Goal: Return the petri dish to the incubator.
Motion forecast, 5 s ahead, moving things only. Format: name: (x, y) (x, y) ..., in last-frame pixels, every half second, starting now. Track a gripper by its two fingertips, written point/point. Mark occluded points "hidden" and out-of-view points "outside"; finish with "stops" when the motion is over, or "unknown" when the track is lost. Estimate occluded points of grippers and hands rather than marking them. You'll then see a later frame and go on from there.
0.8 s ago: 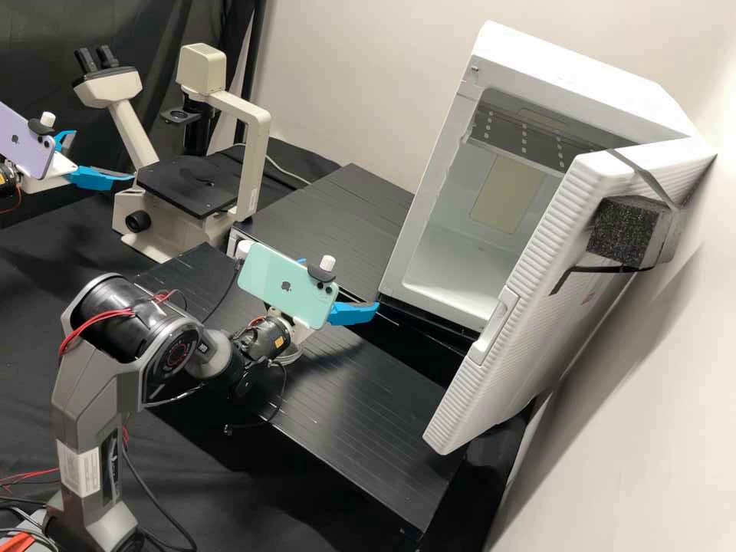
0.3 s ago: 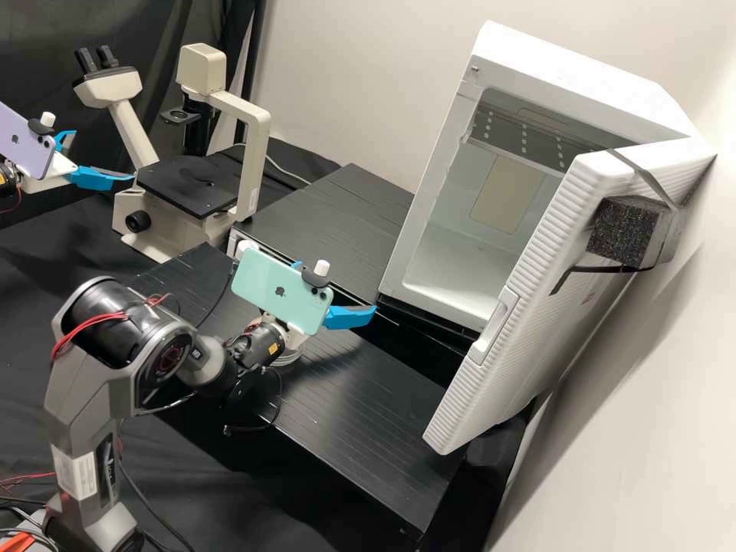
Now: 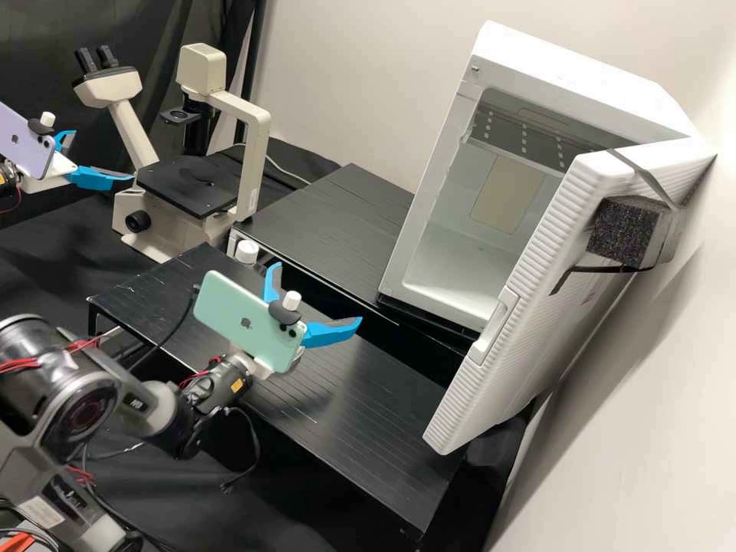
clear petri dish: (274, 342) (274, 342) (274, 342) (274, 342) (274, 342) (274, 342) (276, 342) (285, 344) (288, 346) (318, 356) (392, 351)
robot's right gripper: (357, 321)/(282, 270) (323, 337)/(237, 293) (322, 377)/(236, 339) (306, 372)/(218, 335) (305, 367)/(223, 326) (317, 373)/(239, 330) (308, 362)/(257, 332) (310, 364)/(259, 334) (312, 365)/(262, 334) (352, 378)/(304, 340) (428, 379)/(386, 331)

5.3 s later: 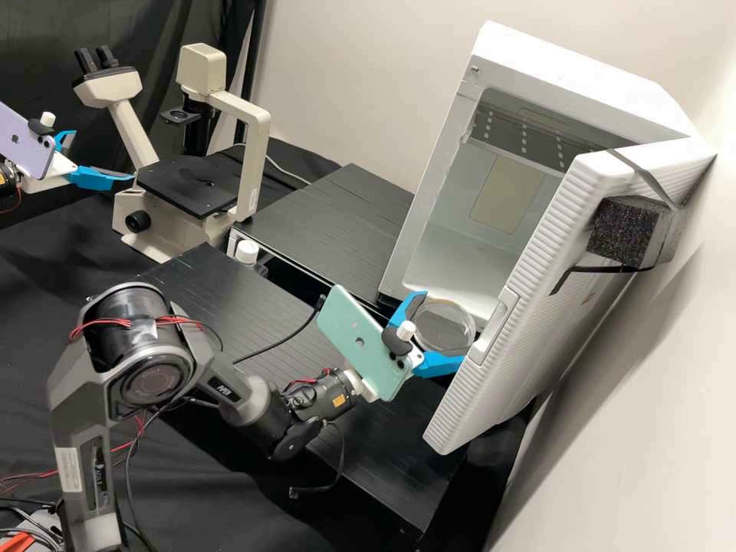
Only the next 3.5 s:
clear petri dish: (443, 327) (454, 313) (465, 300) (475, 289) (482, 286) stops
robot's right gripper: (471, 349)/(427, 302) (486, 307)/(442, 268) (500, 311)/(457, 275) (506, 308)/(464, 273) (516, 303)/(475, 269) (520, 310)/(458, 261) (514, 312)/(453, 262) (508, 326)/(443, 271)

